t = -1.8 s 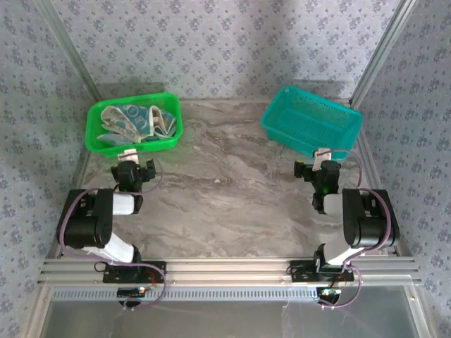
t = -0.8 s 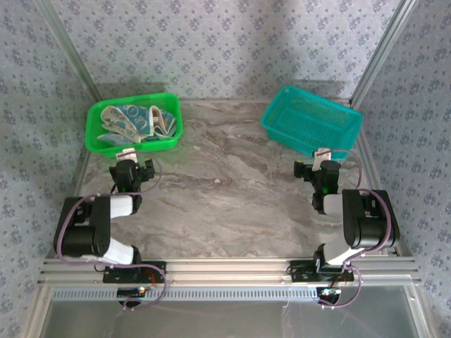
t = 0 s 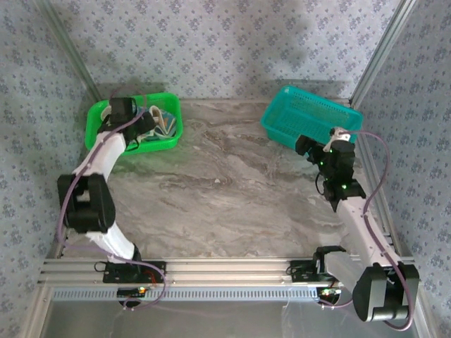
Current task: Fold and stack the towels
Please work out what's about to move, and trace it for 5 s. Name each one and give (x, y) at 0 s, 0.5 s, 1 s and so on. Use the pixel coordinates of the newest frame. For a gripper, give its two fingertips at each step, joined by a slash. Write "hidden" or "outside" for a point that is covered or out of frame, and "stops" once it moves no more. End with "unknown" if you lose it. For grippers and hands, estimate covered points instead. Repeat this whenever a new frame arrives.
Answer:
teal and cream rabbit towel: (137, 122) (140, 123) (142, 103) (182, 93) (239, 99) (244, 133) (225, 171) (221, 174) (212, 178) (211, 177) (214, 173)
robot's left gripper: (127, 131)/(147, 121) (149, 128)/(149, 128) (132, 76)/(133, 76) (185, 40)/(185, 40) (229, 55)/(229, 55) (239, 80)/(240, 80) (198, 158)/(198, 158) (196, 187)/(196, 187) (169, 206)/(186, 204) (167, 222)/(176, 217) (169, 217)/(175, 213)
robot's right gripper: (303, 137)/(326, 146) (281, 141)/(307, 146) (271, 139)/(296, 142) (268, 136)/(293, 138) (273, 138)/(298, 141) (276, 141)/(301, 144) (260, 151)/(284, 152) (234, 170)/(255, 168) (223, 176)/(233, 174) (218, 185)/(223, 184) (228, 177)/(233, 177)

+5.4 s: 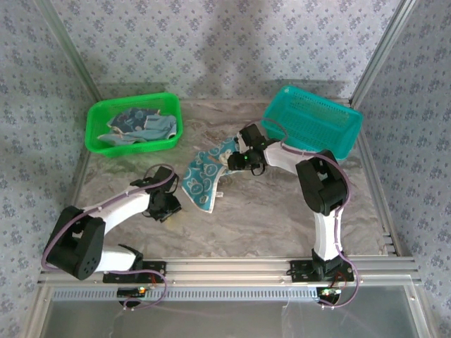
teal and cream rabbit towel: (216, 170) (216, 169) (217, 167) (219, 167) (221, 167) (220, 167) (220, 167) (216, 170) (206, 177) stops
robot's left gripper: (168, 216)/(176, 211) (169, 215)/(177, 210) (170, 214)/(178, 210) (179, 198)/(188, 194) (194, 210)/(203, 207) (202, 210)/(211, 206) (205, 216)/(215, 212) (196, 217)/(197, 217) (168, 223)/(168, 223) stops
robot's right gripper: (231, 166)/(239, 165) (217, 161)/(228, 164) (216, 175)/(217, 176) (213, 192)/(213, 192) (225, 185)/(230, 186) (239, 186)/(244, 187) (242, 188)/(248, 188) (237, 187)/(245, 187) (211, 181)/(219, 180) (207, 187)/(214, 185) (207, 184)/(215, 182)

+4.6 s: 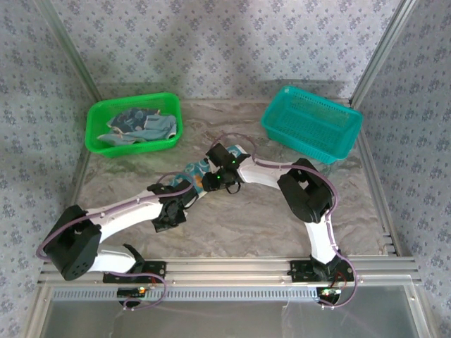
teal and cream rabbit towel: (204, 177) (203, 177) (202, 177) (218, 168) (218, 165) (207, 118) (211, 106) (209, 132) (228, 168) (225, 170) (223, 173)
robot's left gripper: (169, 224)/(169, 224) (169, 225)/(169, 225) (168, 226)/(168, 226) (172, 190)/(172, 190) (168, 154)/(168, 154) (164, 88)/(164, 88) (169, 77)/(169, 77) (163, 110)/(163, 110) (181, 127)/(181, 127) (195, 117)/(195, 117) (192, 158)/(193, 158)
robot's right gripper: (207, 187)/(214, 185) (207, 184)/(215, 181) (209, 185)/(209, 185) (220, 159)/(220, 159) (239, 140)/(239, 140) (255, 78)/(255, 78) (257, 67)/(258, 67) (262, 96)/(263, 96) (273, 106)/(274, 106) (264, 107)/(264, 107) (255, 143)/(256, 143)

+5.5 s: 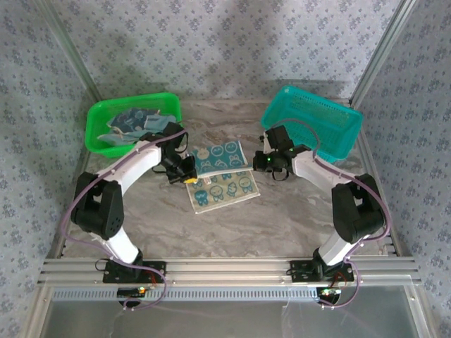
teal and cream rabbit towel: (221, 176) (221, 179) (221, 180) (221, 180) (219, 181) (216, 182) (215, 186) (214, 189) stops
robot's left gripper: (194, 180)/(194, 180) (191, 200)/(198, 197) (193, 208)/(201, 205) (190, 210)/(194, 209) (188, 208)/(188, 208) (182, 201)/(182, 201) (185, 202)/(185, 202) (188, 199)/(188, 199) (189, 222)/(189, 222) (192, 228)/(195, 227) (186, 209)/(193, 206)
robot's right gripper: (255, 164)/(256, 165) (254, 174)/(254, 174) (253, 179)/(254, 179) (253, 181)/(254, 181) (250, 185)/(251, 185) (247, 185)/(248, 185) (250, 184)/(251, 184) (251, 177)/(251, 177) (253, 190)/(254, 190) (252, 199)/(255, 199) (241, 185)/(246, 184)

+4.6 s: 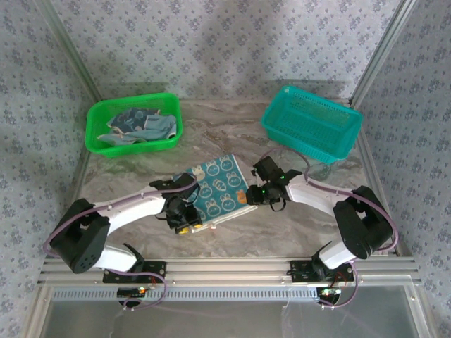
teal and cream rabbit towel: (214, 192) (215, 192) (217, 195) (218, 197) (218, 197) (218, 197) (218, 197) (217, 197) (217, 193) (221, 183) (222, 193)
robot's left gripper: (188, 230)/(197, 226) (190, 204)/(195, 202) (194, 202)/(199, 200) (194, 183)/(196, 182) (189, 174)/(189, 174) (183, 171)/(188, 170) (182, 174)/(188, 171) (182, 174)/(186, 172) (186, 171)/(186, 171) (186, 157)/(186, 157) (176, 192)/(191, 189)
robot's right gripper: (250, 200)/(258, 199) (239, 185)/(244, 184) (246, 201)/(250, 201) (243, 186)/(245, 185) (246, 170)/(247, 170) (245, 168)/(250, 168) (245, 160)/(252, 160) (244, 164)/(248, 164) (247, 164)/(247, 164) (252, 147)/(253, 147) (251, 186)/(258, 185)

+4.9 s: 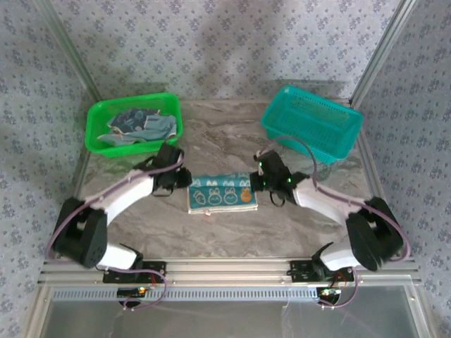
teal and cream rabbit towel: (222, 193) (222, 194) (223, 194) (223, 194) (223, 196) (224, 198) (225, 199) (226, 198) (242, 186) (280, 157) (303, 139)
robot's left gripper: (183, 181)/(188, 179) (177, 196)/(187, 193) (185, 196)/(191, 193) (190, 194)/(190, 194) (189, 191)/(189, 191) (189, 208)/(190, 208) (187, 211)/(196, 208) (192, 203)/(198, 202) (193, 202)/(200, 200) (180, 174)/(200, 168) (176, 171)/(196, 165)
robot's right gripper: (253, 178)/(255, 178) (251, 188)/(259, 187) (251, 191)/(257, 191) (254, 192)/(254, 192) (257, 187)/(257, 187) (259, 199)/(259, 199) (253, 201)/(264, 200) (247, 196)/(260, 196) (253, 195)/(253, 195) (272, 162)/(273, 162) (307, 107)/(307, 108)

